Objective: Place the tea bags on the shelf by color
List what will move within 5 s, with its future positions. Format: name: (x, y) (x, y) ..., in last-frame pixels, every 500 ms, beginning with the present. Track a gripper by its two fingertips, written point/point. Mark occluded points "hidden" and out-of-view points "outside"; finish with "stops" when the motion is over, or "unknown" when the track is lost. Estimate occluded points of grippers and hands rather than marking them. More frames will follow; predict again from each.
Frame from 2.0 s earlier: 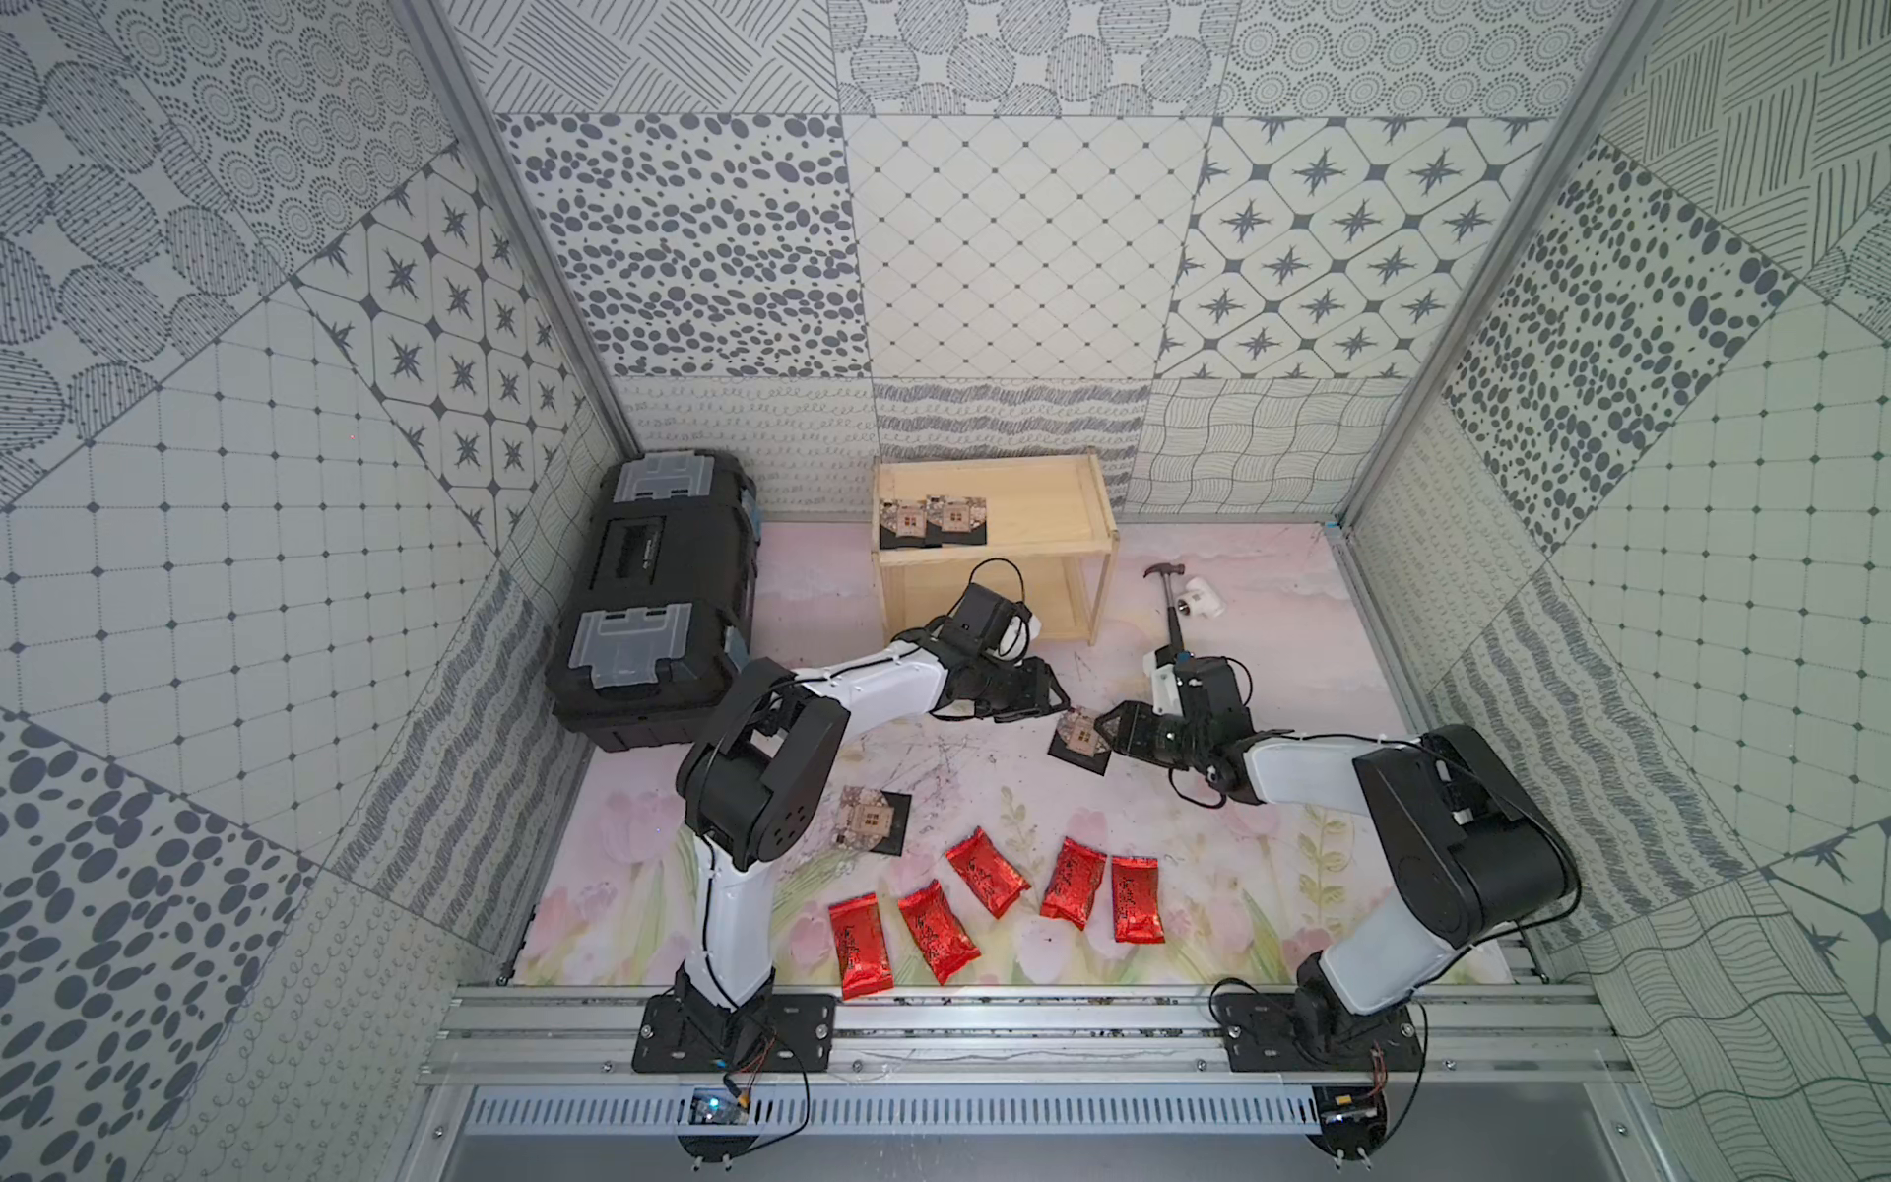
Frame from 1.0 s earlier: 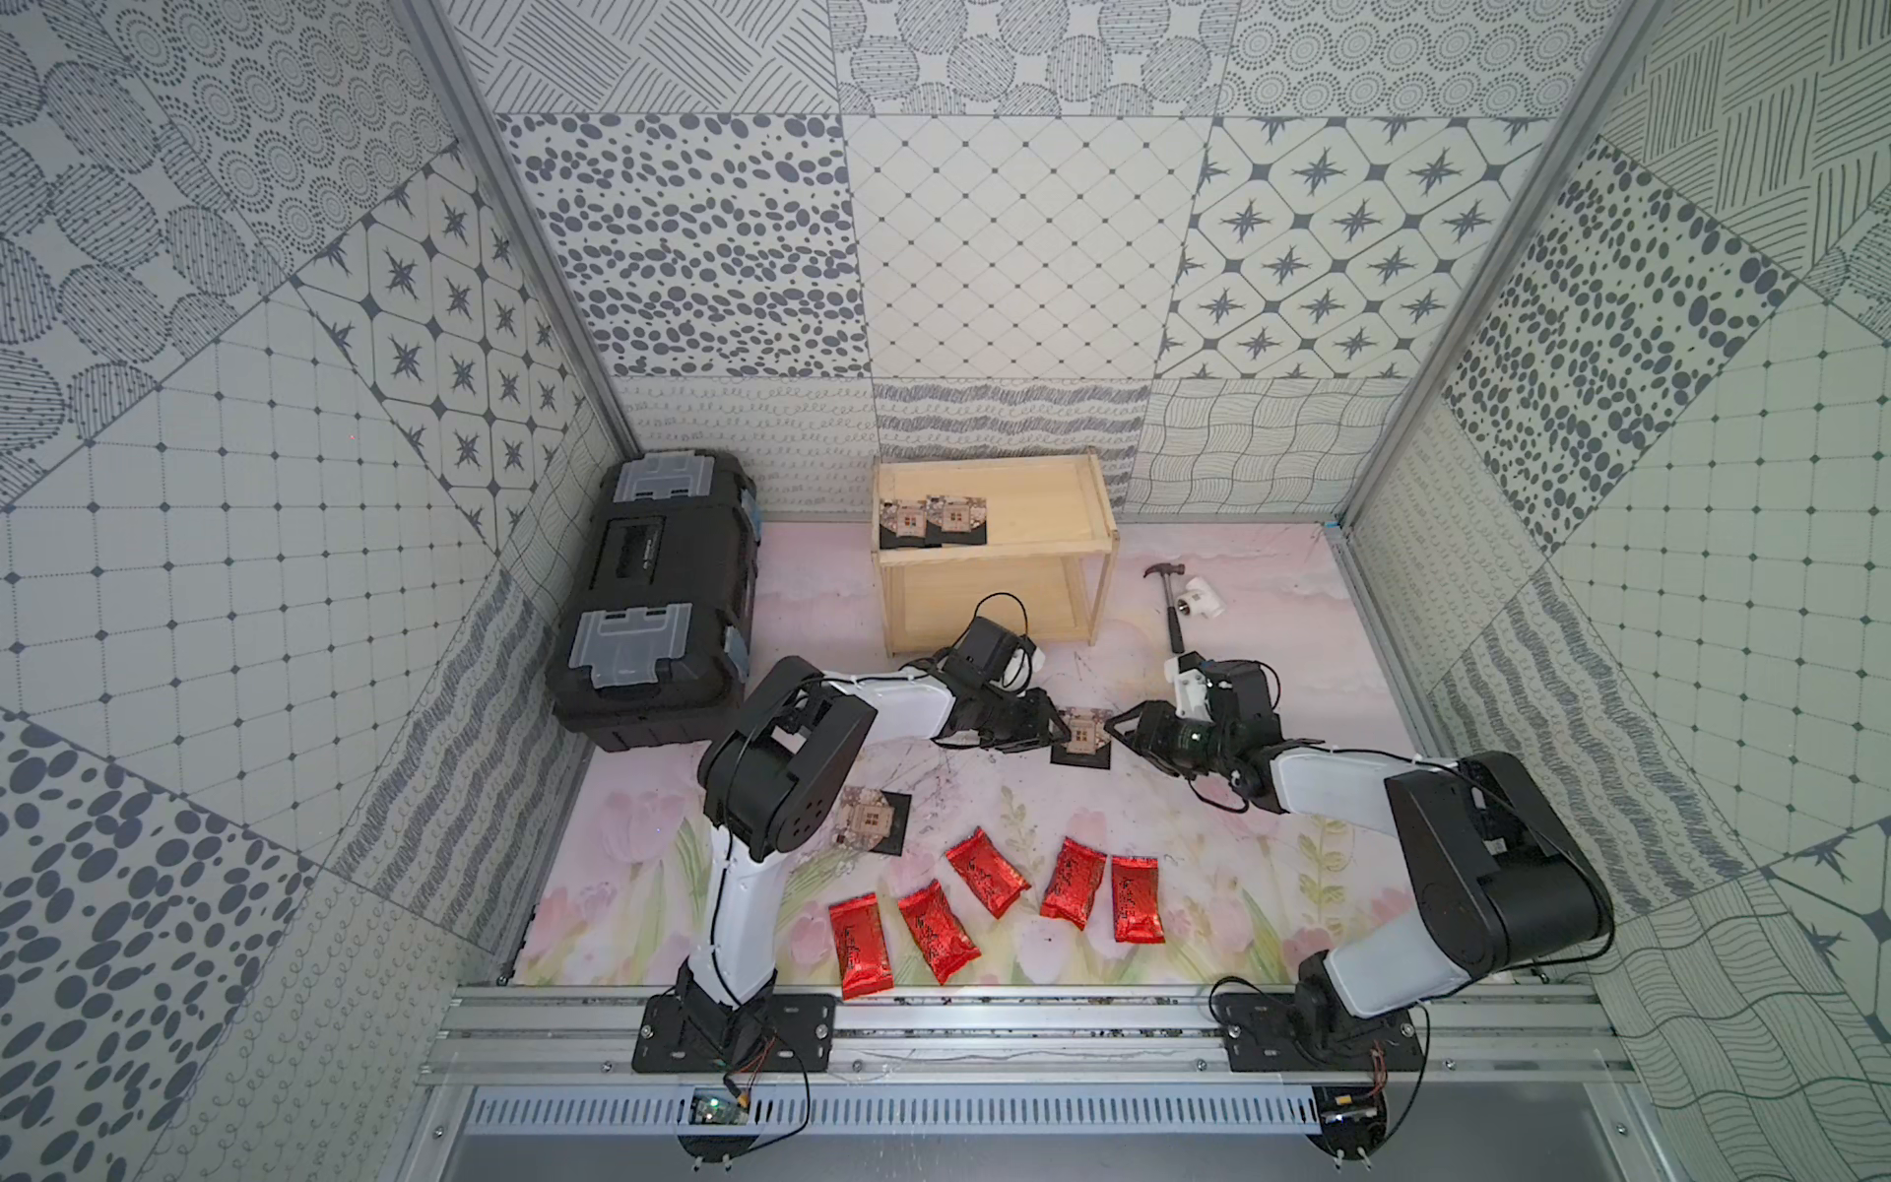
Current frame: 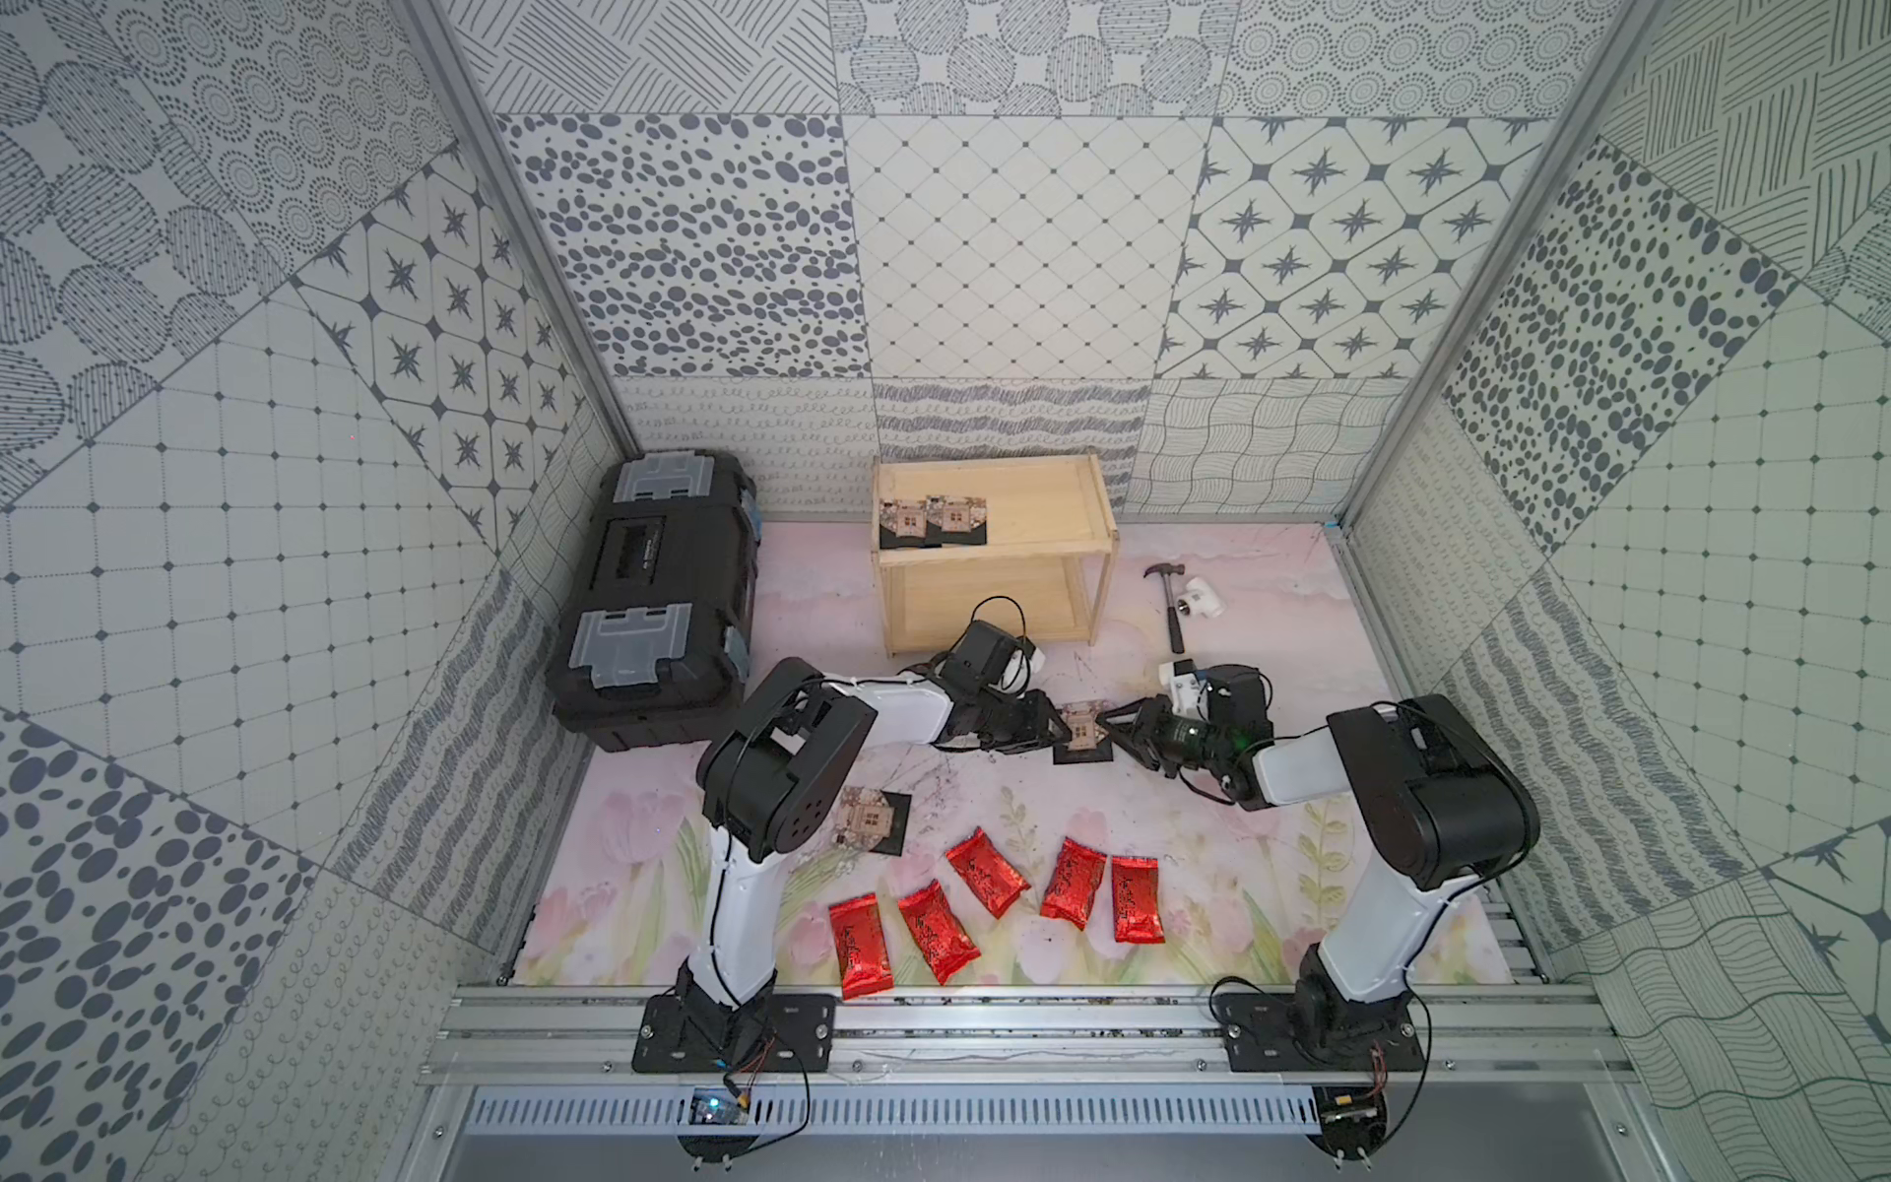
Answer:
black and beige tea bag: (1081, 733) (1079, 725) (1083, 703) (1062, 701) (1054, 698) (1057, 687) (1055, 686) (1052, 679) (1059, 671) (1061, 651) (1064, 614)
robot's left gripper: (1052, 736)/(1068, 734) (1049, 728)/(1068, 725) (1013, 679)/(1042, 669) (1023, 677)/(1046, 663) (1031, 670)/(1034, 668) (1033, 654)/(1034, 653) (1030, 654)/(1031, 654) (1026, 647)/(1027, 646) (1032, 638)/(1033, 638) (1030, 624)/(1031, 623) (1026, 592)/(1026, 591)
robot's right gripper: (1097, 720)/(1104, 731) (1095, 725)/(1096, 726) (1102, 696)/(1102, 696) (1072, 693)/(1072, 693) (1069, 695)/(1070, 695) (1073, 693)/(1079, 698) (1085, 684)/(1095, 693) (1102, 691)/(1111, 701) (1116, 698)/(1123, 706) (1117, 677)/(1118, 691) (1099, 635)/(1098, 657)

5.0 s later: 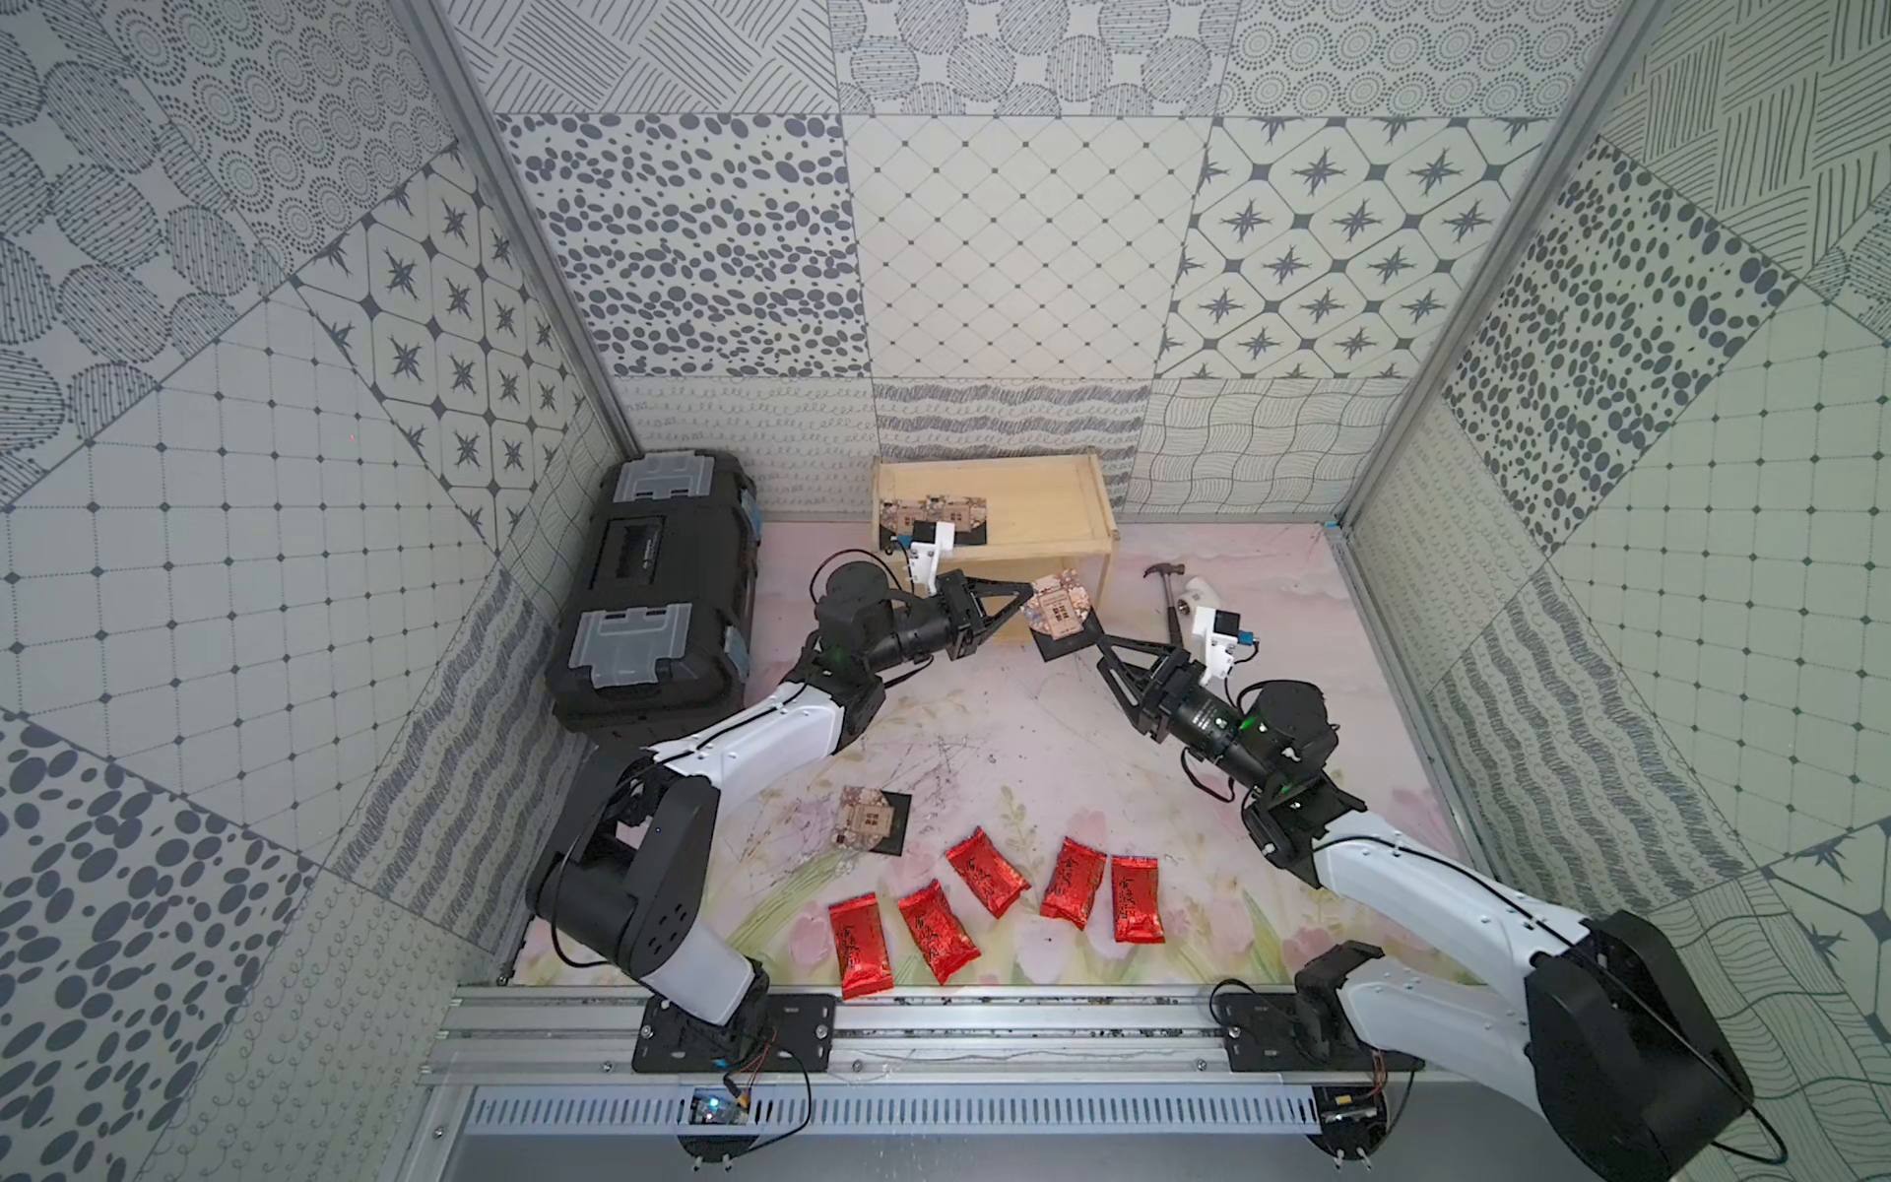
black and beige tea bag: (1064, 615) (1062, 603) (1061, 591) (1043, 514) (1019, 499) (1014, 509) stops
robot's left gripper: (1026, 594)/(1026, 593) (1024, 579)/(1024, 579) (1019, 583)/(1024, 569) (932, 581)/(957, 559) (895, 618)/(935, 596) (884, 628)/(928, 608) stops
robot's right gripper: (1101, 638)/(1100, 660) (1082, 600)/(1079, 609) (1078, 598)/(1078, 599) (1060, 521)/(1060, 522) (1032, 507)/(1032, 508) (1023, 517)/(1023, 518) (1019, 505)/(1024, 519) (1017, 503)/(1026, 529) (1028, 509)/(1037, 533) stops

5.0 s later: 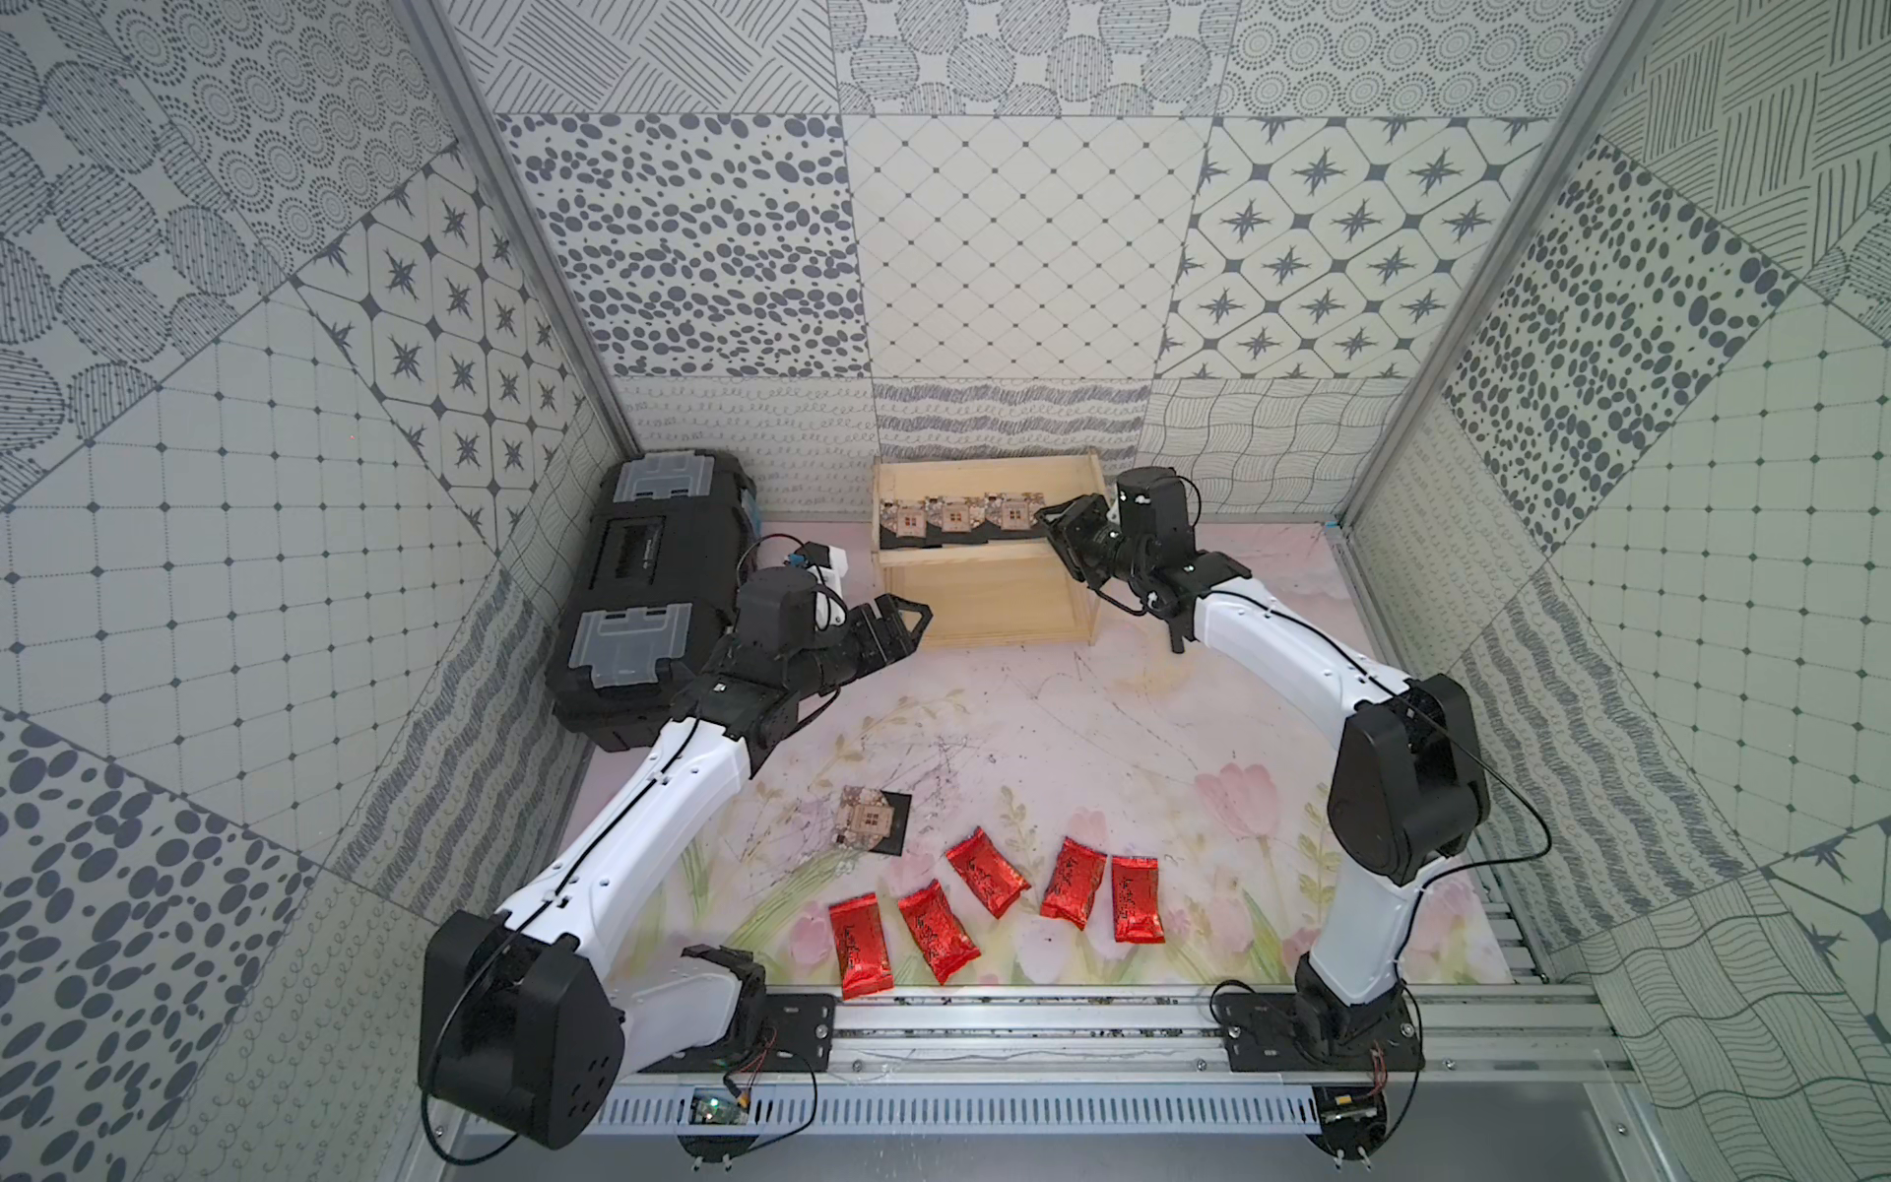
robot's left gripper: (882, 631)/(926, 612) (870, 656)/(909, 633) (841, 798)/(877, 768) (835, 865)/(870, 828) (849, 853)/(882, 816) (850, 851)/(884, 814) (849, 852)/(880, 818) (844, 842)/(874, 809) (842, 834)/(871, 802) (851, 806)/(880, 776) (858, 778)/(885, 753)
robot's right gripper: (1042, 512)/(1053, 535) (1021, 563)/(1040, 579) (911, 776)/(933, 754) (899, 766)/(919, 751) (905, 760)/(924, 750) (919, 760)/(935, 756) (902, 764)/(915, 760) (892, 781)/(905, 778) (897, 790)/(909, 788) (912, 794)/(923, 794) (930, 789)/(942, 792)

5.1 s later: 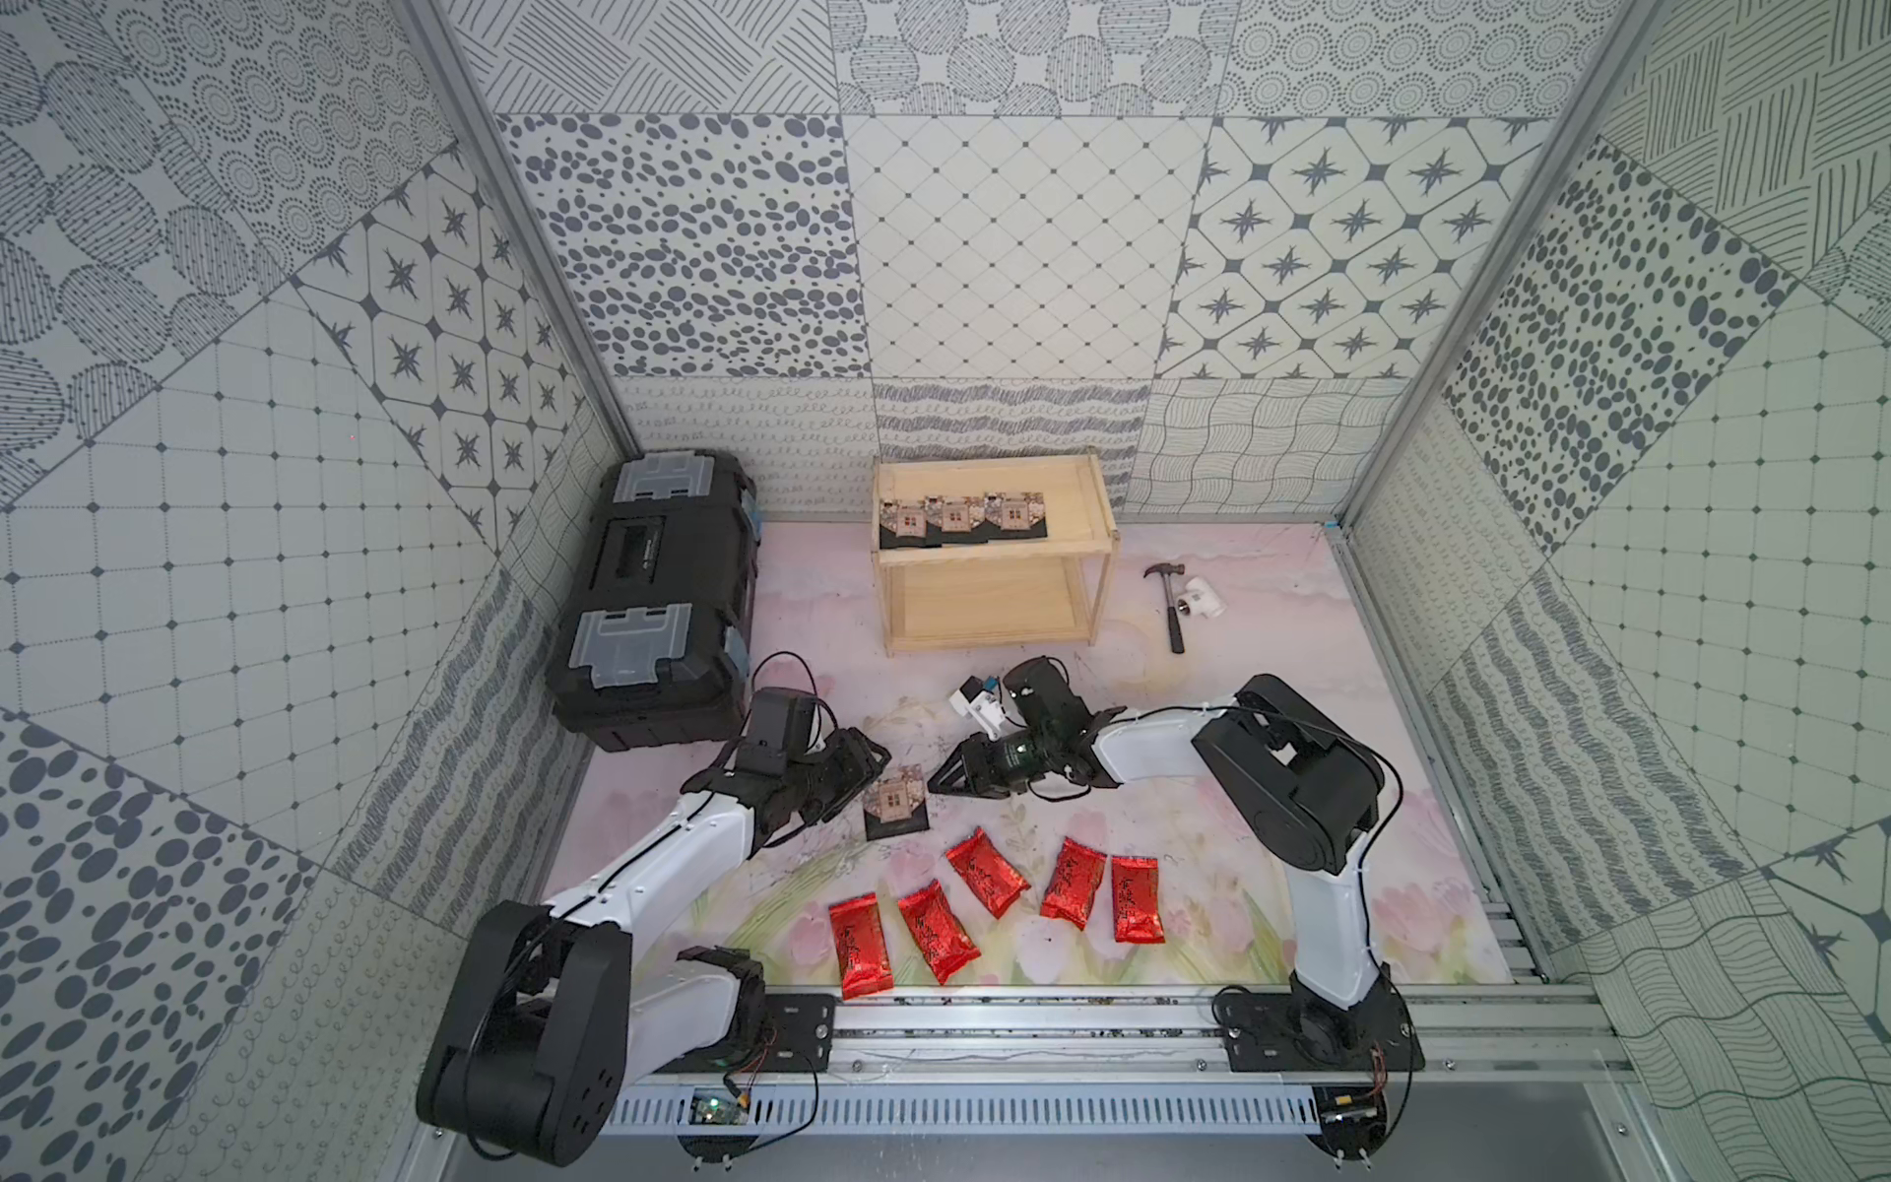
black and beige tea bag: (895, 801) (896, 801) (898, 801) (900, 798) (923, 760) (928, 729) (929, 705) (931, 681) (955, 603) (970, 574) (972, 570)
robot's left gripper: (858, 777)/(885, 753) (865, 789)/(892, 766) (869, 788)/(895, 766) (867, 789)/(894, 767) (873, 732)/(897, 706) (905, 705)/(913, 693) (908, 696)/(909, 696) (903, 661)/(904, 660) (920, 573)/(921, 572) (936, 551)/(936, 550) (936, 553)/(936, 552)
robot's right gripper: (929, 788)/(941, 790) (927, 785)/(938, 787) (918, 787)/(930, 791) (913, 784)/(914, 784) (957, 736)/(957, 736) (944, 724)/(944, 724) (943, 722)/(944, 723) (1003, 643)/(1010, 657) (1007, 613)/(1008, 640) (980, 581)/(978, 598) (986, 581)/(986, 581)

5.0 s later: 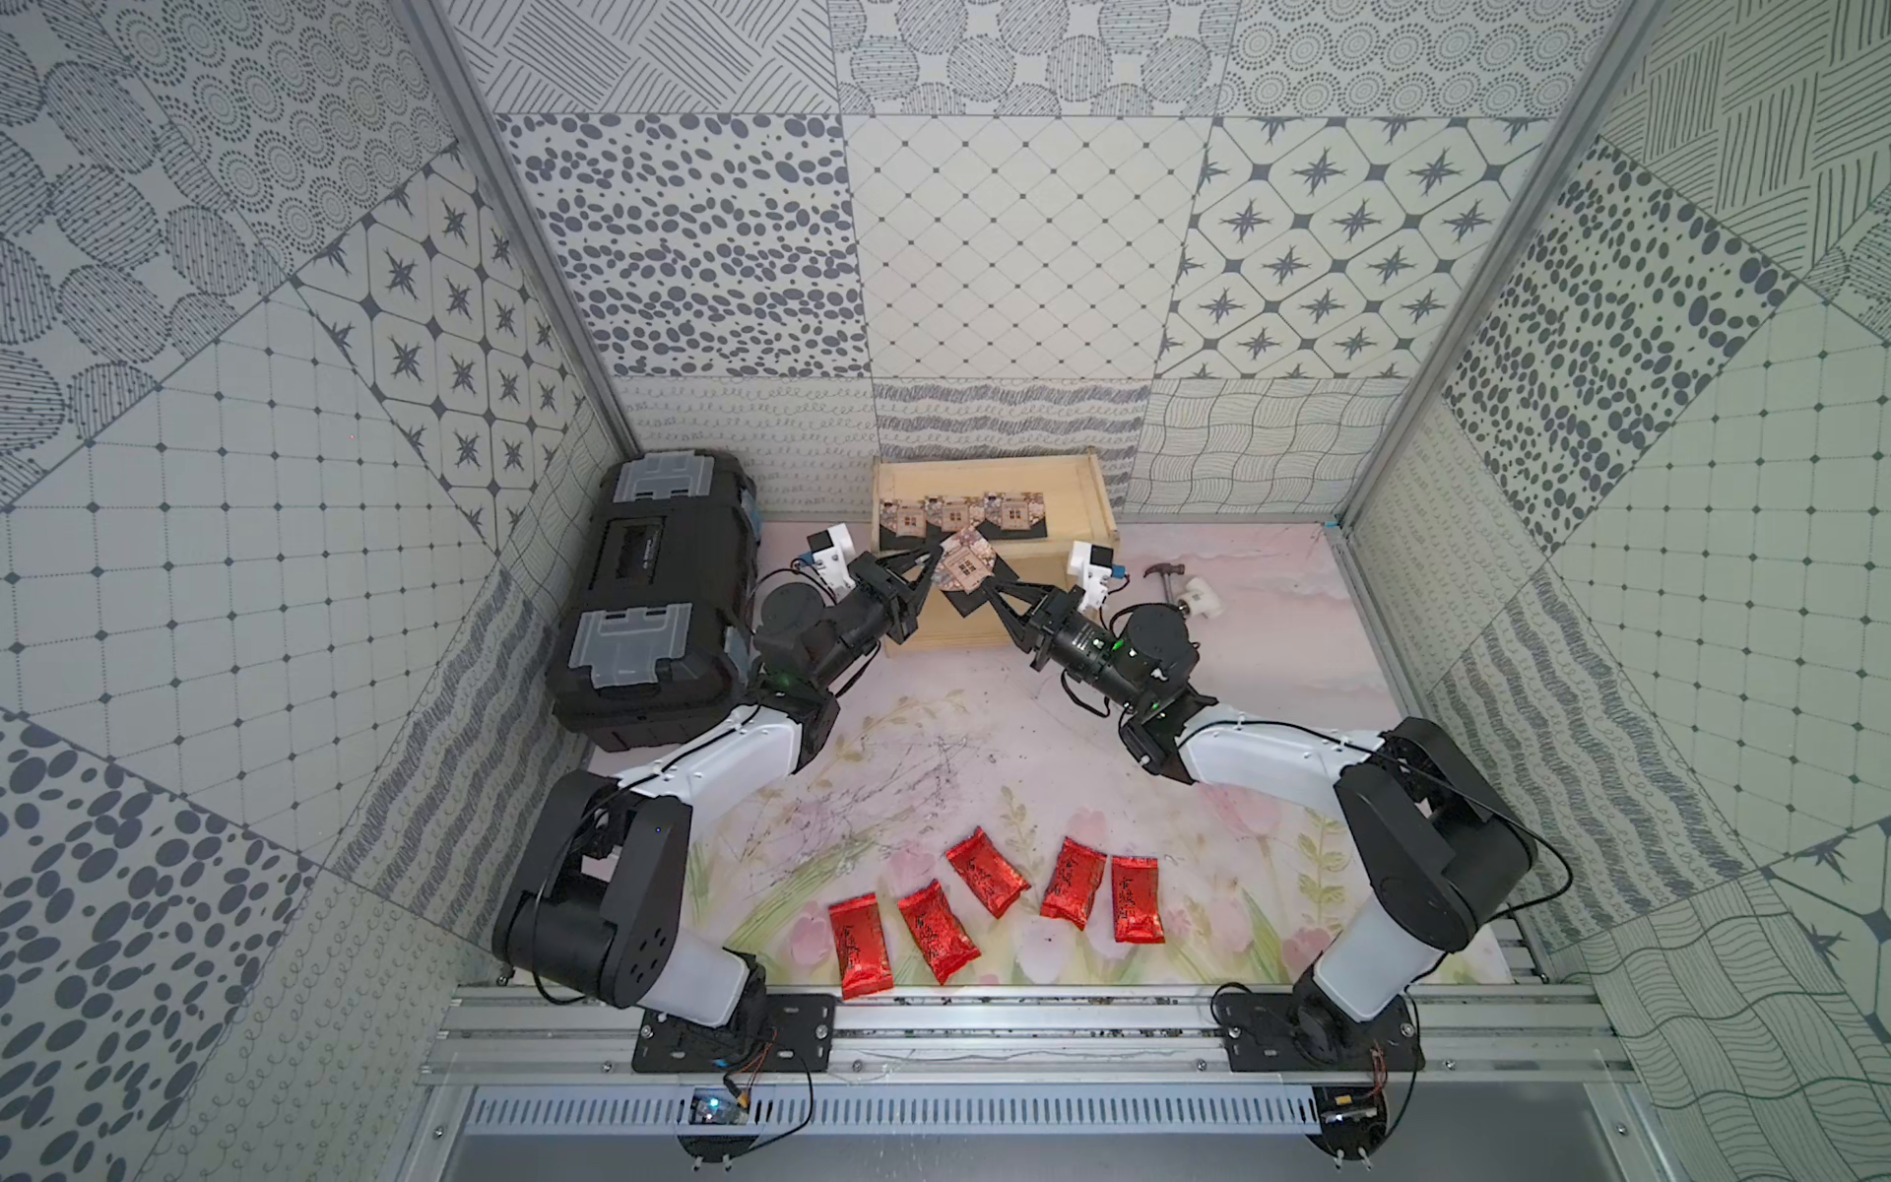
black and beige tea bag: (972, 570) (1043, 538) (1087, 496) (1075, 495) (1067, 499) stops
robot's left gripper: (936, 553)/(936, 552) (927, 569)/(930, 543) (904, 604)/(923, 581) (900, 624)/(925, 602) stops
robot's right gripper: (986, 581)/(986, 581) (1058, 551)/(1058, 552) (1095, 507)/(1095, 508) (1078, 501)/(1078, 503) (1076, 509)/(1076, 510) (1074, 506)/(1075, 510) (1070, 493)/(1075, 512) (1069, 502)/(1076, 532) (1075, 503)/(1084, 543) (1075, 496)/(1084, 542) (1071, 484)/(1081, 534)

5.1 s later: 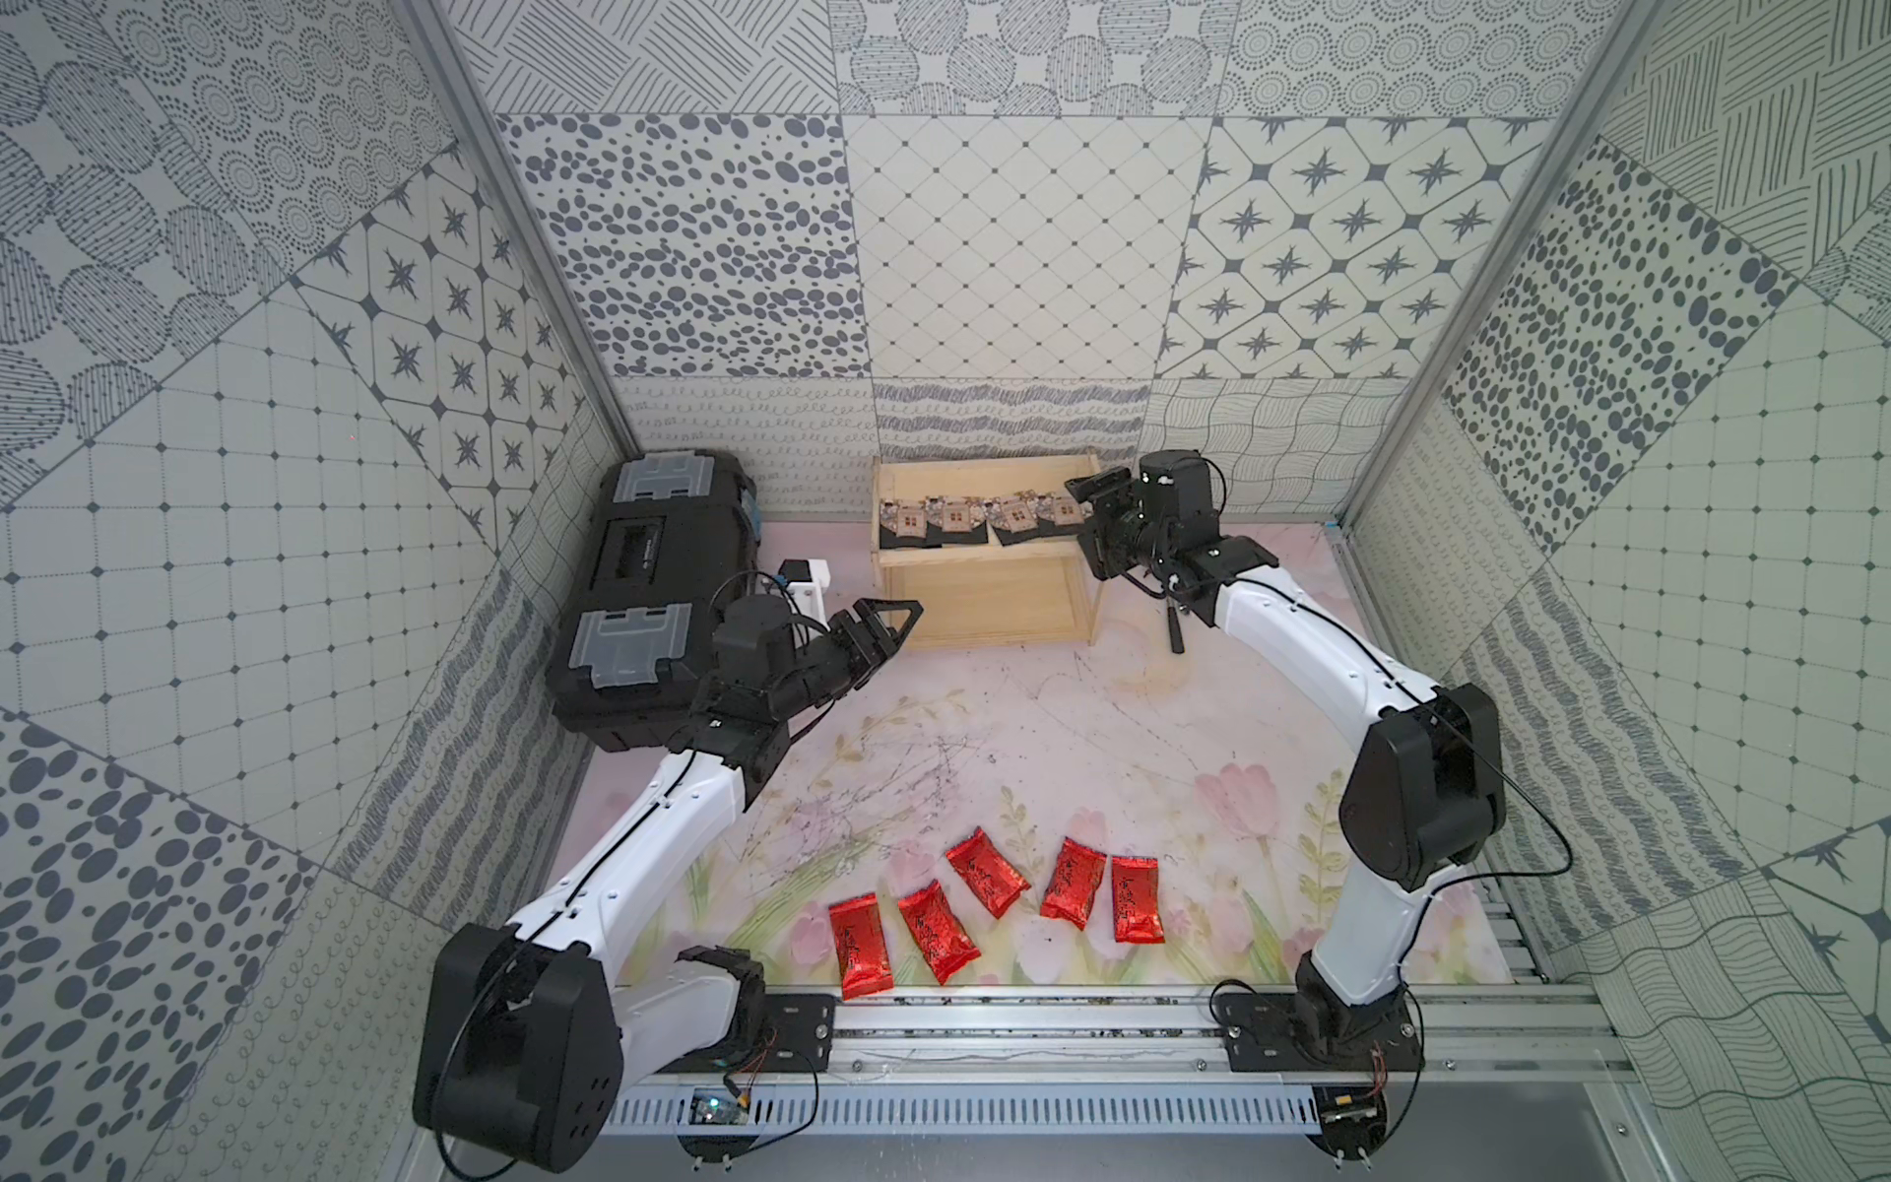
red tea bag: (987, 872) (987, 872) (987, 872) (987, 872) (986, 871) (984, 858) (987, 804) (987, 801) stops
robot's left gripper: (892, 629)/(916, 608) (889, 629)/(913, 607) (881, 665)/(907, 641) (870, 750)/(899, 722) (893, 785)/(922, 759) (909, 781)/(934, 758) (917, 766)/(940, 744) (941, 770)/(964, 751) (945, 785)/(962, 772) (949, 786)/(956, 782) (952, 762)/(953, 762)
robot's right gripper: (1071, 482)/(1083, 536) (1074, 488)/(1092, 545) (975, 624)/(1026, 616) (954, 845)/(993, 794) (971, 889)/(1011, 833) (974, 867)/(1003, 830) (959, 808)/(985, 776) (982, 781)/(1007, 755) (993, 804)/(1008, 790) (995, 810)/(1009, 797) (1004, 776)/(1027, 761)

